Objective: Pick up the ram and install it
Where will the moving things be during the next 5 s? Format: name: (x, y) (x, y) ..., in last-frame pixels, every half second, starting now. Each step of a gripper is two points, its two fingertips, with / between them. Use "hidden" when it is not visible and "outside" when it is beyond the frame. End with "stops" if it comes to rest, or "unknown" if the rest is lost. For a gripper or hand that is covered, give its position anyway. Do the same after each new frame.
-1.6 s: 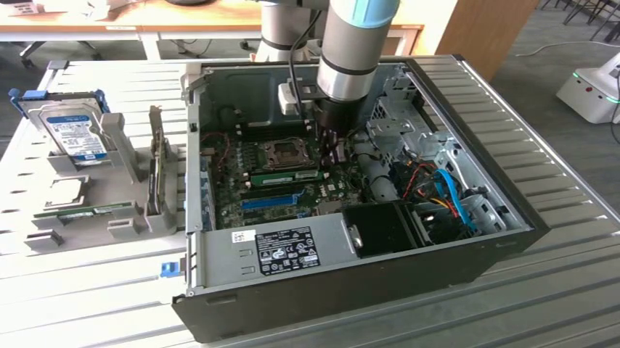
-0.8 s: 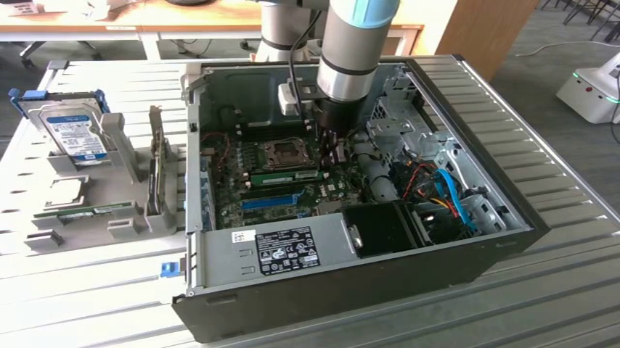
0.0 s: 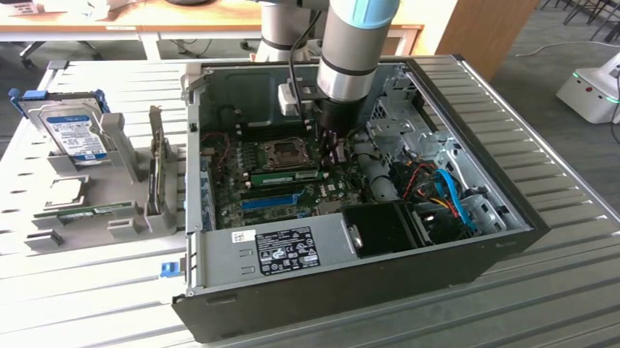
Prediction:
gripper: (322, 169)/(326, 169) (322, 169)/(326, 169) (322, 170)/(326, 170) (322, 170)/(326, 170) (322, 168)/(326, 168) (323, 163)/(327, 163) (324, 159)/(328, 159) (324, 156)/(328, 156) (322, 156)/(326, 156) stops

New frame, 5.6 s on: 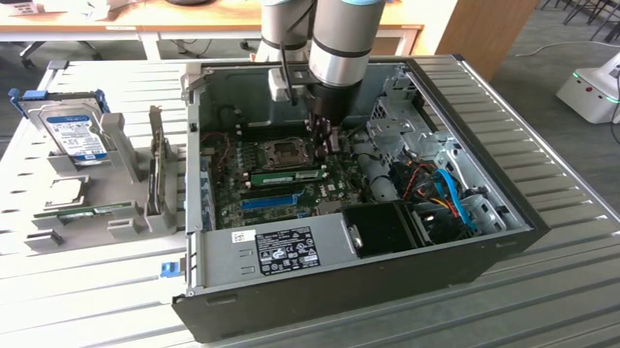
gripper: (317, 157)/(321, 157) (309, 157)/(313, 157) (303, 158)/(306, 158) (296, 159)/(300, 159) (292, 159)/(295, 159) (286, 159)/(290, 159) (280, 160)/(284, 160) (278, 160)/(282, 160) (276, 161)/(280, 161) stops

